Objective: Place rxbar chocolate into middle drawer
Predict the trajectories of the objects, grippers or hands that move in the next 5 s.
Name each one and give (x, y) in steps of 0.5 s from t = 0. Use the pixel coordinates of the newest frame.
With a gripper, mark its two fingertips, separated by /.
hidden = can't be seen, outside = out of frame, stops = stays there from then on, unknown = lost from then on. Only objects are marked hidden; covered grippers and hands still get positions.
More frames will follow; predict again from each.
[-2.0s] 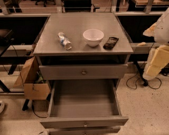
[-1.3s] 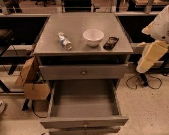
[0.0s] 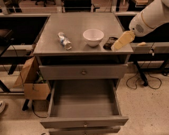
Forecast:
black rxbar chocolate bar: (111, 43) (111, 43) (111, 43) (111, 43) (111, 43) (111, 43) (111, 43) (111, 43) (111, 43) (112, 43) (115, 44)
robot gripper with yellow fingers: (113, 49)/(126, 31) (110, 48)/(123, 32) (110, 47)/(122, 33) (109, 47)/(121, 34) (107, 47)/(119, 35) (105, 47)/(115, 36) (102, 46)/(111, 37) (104, 46)/(110, 38) (105, 47)/(110, 39) (106, 46)/(111, 39) (109, 47)/(113, 40)

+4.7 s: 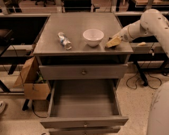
black rxbar chocolate bar: (112, 43) (116, 45) (119, 47) (120, 51) (115, 58) (109, 66) (103, 72) (97, 77) (97, 87) (91, 98) (87, 102)
robot gripper with yellow fingers: (106, 46)/(111, 39) (110, 48)/(115, 40) (114, 50)/(119, 41) (115, 54)/(120, 44) (109, 62)/(114, 51) (104, 71)/(108, 58) (97, 77)/(101, 64) (92, 82)/(95, 69) (92, 92)/(94, 80) (87, 102)/(89, 91) (83, 106)/(85, 95)

